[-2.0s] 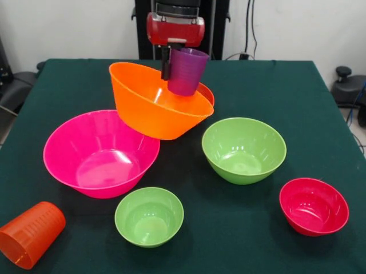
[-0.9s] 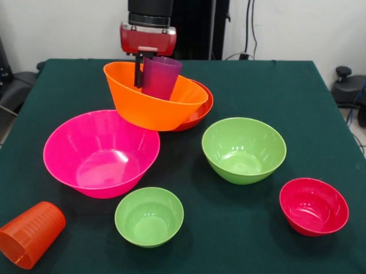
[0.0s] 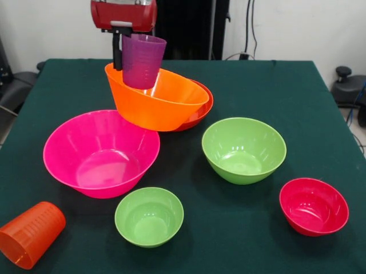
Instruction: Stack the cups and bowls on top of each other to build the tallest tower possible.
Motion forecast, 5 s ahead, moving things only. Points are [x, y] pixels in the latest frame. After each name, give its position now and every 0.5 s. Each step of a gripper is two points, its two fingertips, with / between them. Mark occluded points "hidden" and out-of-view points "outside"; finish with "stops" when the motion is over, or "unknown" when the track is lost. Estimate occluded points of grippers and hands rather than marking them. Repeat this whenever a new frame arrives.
purple cup: [142, 61] [154, 66] [158, 85] [157, 97] [144, 95] [126, 92] [120, 91] [117, 91] [124, 98] [143, 105] [157, 111]
large orange bowl: [155, 97] [155, 97] [155, 97] [152, 97] [141, 96] [126, 95] [121, 94] [120, 94] [127, 98] [135, 104] [145, 107]
large pink bowl: [102, 153] [102, 153] [102, 153] [102, 154] [104, 160] [102, 165] [102, 165] [102, 166] [95, 168] [93, 170] [93, 170]
gripper: [125, 70]/[125, 70] [137, 74]/[137, 74] [142, 96]/[142, 96] [142, 108]/[142, 108] [129, 106]/[129, 106] [106, 101]/[106, 101] [101, 101]/[101, 101] [100, 101]/[100, 101] [106, 109]/[106, 109] [126, 119]/[126, 119] [145, 125]/[128, 123]

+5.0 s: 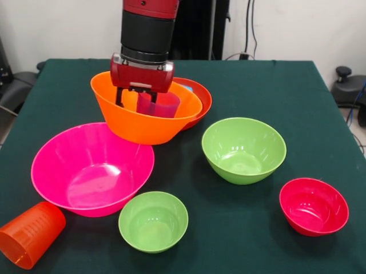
purple cup: [157, 111] [151, 108] [149, 107] [150, 107] [150, 107] [150, 107] [150, 107] [150, 107] [148, 106] [150, 100] [150, 100]
gripper: [145, 125]/[128, 123] [137, 116]/[114, 113] [135, 63]/[111, 61] [153, 17]/[127, 15] [222, 22]/[194, 21] [294, 59]/[268, 58] [281, 99]/[258, 97] [244, 117]/[223, 114] [227, 123]/[207, 119] [226, 117]/[205, 112] [238, 108]/[215, 102]

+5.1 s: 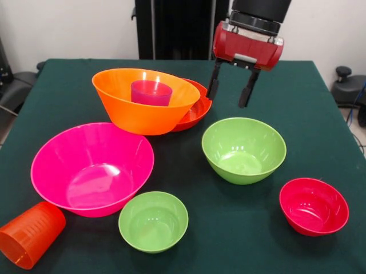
gripper: [240, 106]/[216, 100] [252, 107]/[228, 101] [282, 126]/[256, 124] [290, 131]/[264, 131] [311, 132]/[286, 133] [320, 134]/[297, 135] [315, 134]/[294, 135] [312, 127]/[288, 128] [313, 119]/[287, 120] [320, 120]/[295, 120] [319, 120]/[295, 120]

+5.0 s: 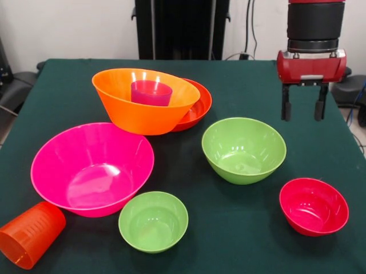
large green bowl: [244, 151] [244, 151] [244, 151] [244, 151] [244, 151] [244, 151] [242, 149] [235, 145] [224, 145] [212, 147] [207, 139]
gripper: [316, 120]/[291, 120] [307, 120]/[282, 119] [290, 122]/[266, 121] [275, 124]/[253, 123] [276, 125]/[255, 123] [278, 129]/[258, 128] [280, 135]/[260, 134] [275, 149]/[255, 148] [257, 153]/[249, 152] [246, 153]/[246, 153] [244, 141]/[244, 141]

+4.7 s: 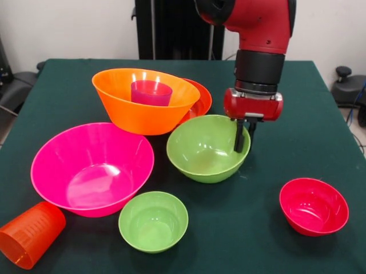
purple cup: [150, 100] [148, 98] [145, 96] [147, 97] stops
large orange bowl: [145, 101] [142, 97] stops
large green bowl: [209, 148] [206, 133] [210, 116] [230, 96] [235, 71] [232, 45] [220, 21] [177, 3] [139, 0] [120, 0] [119, 7]
gripper: [246, 152]/[246, 152] [244, 139]/[244, 139] [249, 117]/[249, 117] [273, 97]/[273, 97] [281, 72]/[281, 72] [277, 41]/[277, 41] [270, 12]/[270, 12] outside outside outside [165, 23]/[165, 23]

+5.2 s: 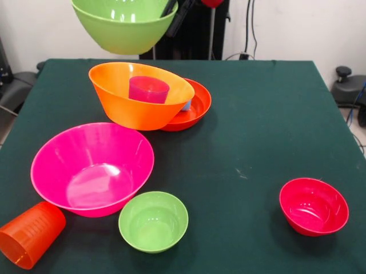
large green bowl: [124, 14] [121, 20] [114, 24] [118, 27] [119, 32] [124, 35] [132, 38] [134, 41] [135, 46] [137, 51] [141, 60]
gripper: [167, 34]/[167, 34] [162, 42]/[162, 42] [154, 43]/[154, 43] [158, 44]/[158, 44] [156, 47]/[156, 47] [163, 49]/[163, 49] [172, 51]/[172, 51] [173, 54]/[173, 54] [173, 59]/[173, 59] [175, 65]/[175, 65] [178, 67]/[177, 66]

